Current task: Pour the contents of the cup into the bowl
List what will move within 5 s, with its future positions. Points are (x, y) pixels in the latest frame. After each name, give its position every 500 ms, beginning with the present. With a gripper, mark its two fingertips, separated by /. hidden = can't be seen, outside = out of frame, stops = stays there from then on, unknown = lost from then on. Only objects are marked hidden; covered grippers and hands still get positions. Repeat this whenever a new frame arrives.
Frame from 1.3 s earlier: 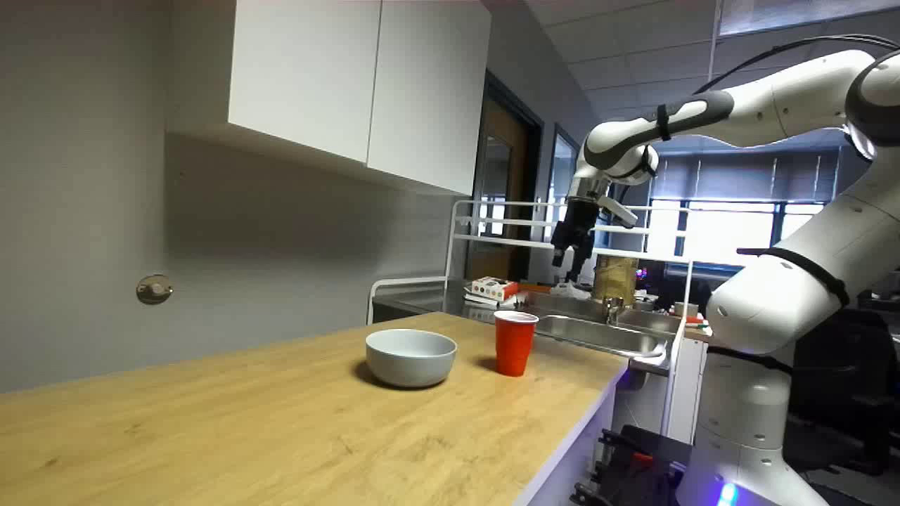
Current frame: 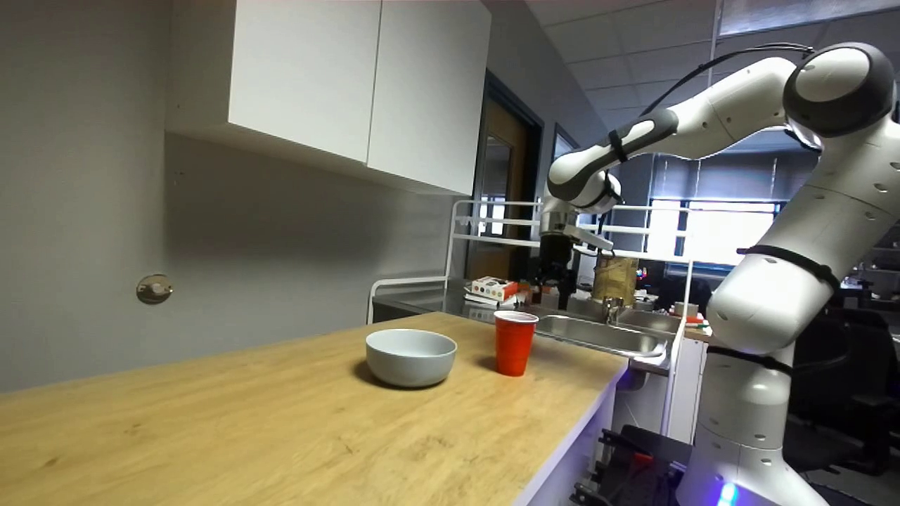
red plastic cup: (515, 343) (515, 343) (515, 343) (513, 341) (489, 327) (476, 313) (462, 299) (448, 286) (430, 274) (430, 274) hidden
gripper: (561, 309)/(537, 304) (557, 330)/(529, 325) (546, 333)/(528, 331) (531, 328)/(530, 328) (509, 315)/(508, 315) (489, 293)/(488, 293) (479, 283)/(478, 284) (465, 274)/(464, 275) (449, 261)/(448, 262) (447, 248)/(446, 248) (449, 239)/(448, 239)

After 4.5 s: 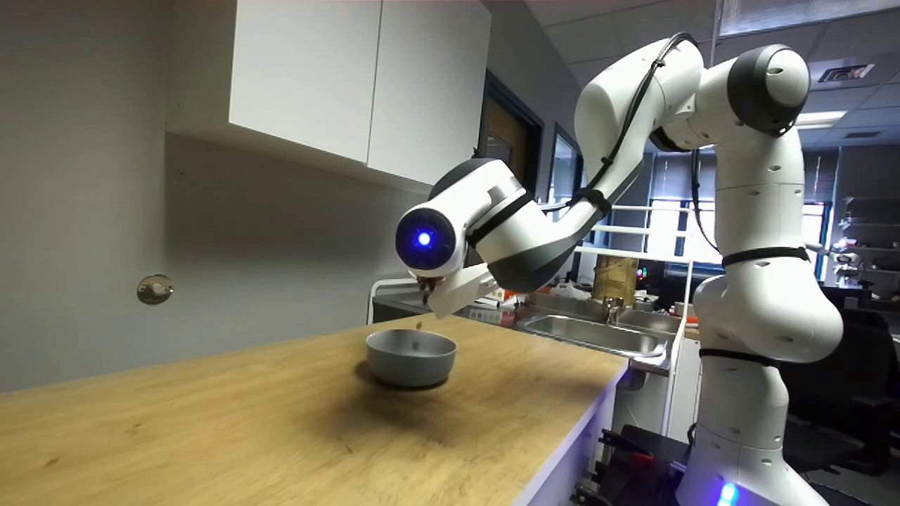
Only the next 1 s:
gripper: (447, 249)/(445, 249) (449, 239)/(448, 240) (449, 230)/(448, 230)

